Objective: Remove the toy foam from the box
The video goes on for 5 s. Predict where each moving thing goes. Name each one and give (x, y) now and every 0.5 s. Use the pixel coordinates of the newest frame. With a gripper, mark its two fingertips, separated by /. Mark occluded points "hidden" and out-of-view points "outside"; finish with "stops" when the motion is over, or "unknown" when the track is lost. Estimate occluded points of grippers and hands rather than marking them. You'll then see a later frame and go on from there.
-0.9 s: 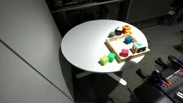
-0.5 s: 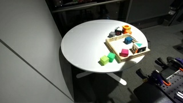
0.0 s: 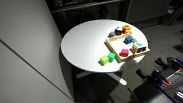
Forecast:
robot gripper: (168, 17)/(180, 18) (165, 16)/(177, 16) (157, 22)/(170, 21) (149, 26)/(162, 24) (147, 27)/(160, 25) (146, 29)/(158, 26) (142, 33)/(153, 31) (138, 39)/(149, 36) (136, 43)/(146, 39) (135, 47)/(144, 42) (134, 50)/(142, 44)

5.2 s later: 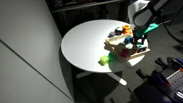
foam cube with letter A and teal triangle: (140, 48) (139, 47) (140, 40) (145, 33) (150, 31) (149, 30) (145, 31) (141, 35) (138, 36) stops
robot gripper: (135, 50)/(142, 45) (135, 47)/(140, 44) (136, 40)/(140, 37) (143, 32)/(146, 30) (148, 29)/(152, 27) (147, 28)/(150, 27) (144, 30)/(147, 28) (140, 32)/(145, 31) (136, 31)/(145, 31) (135, 31)/(145, 30) (137, 30)/(148, 28)

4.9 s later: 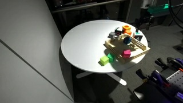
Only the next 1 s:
robot gripper: (137, 31)/(147, 29) (138, 28)/(150, 25) (140, 25)/(153, 23)

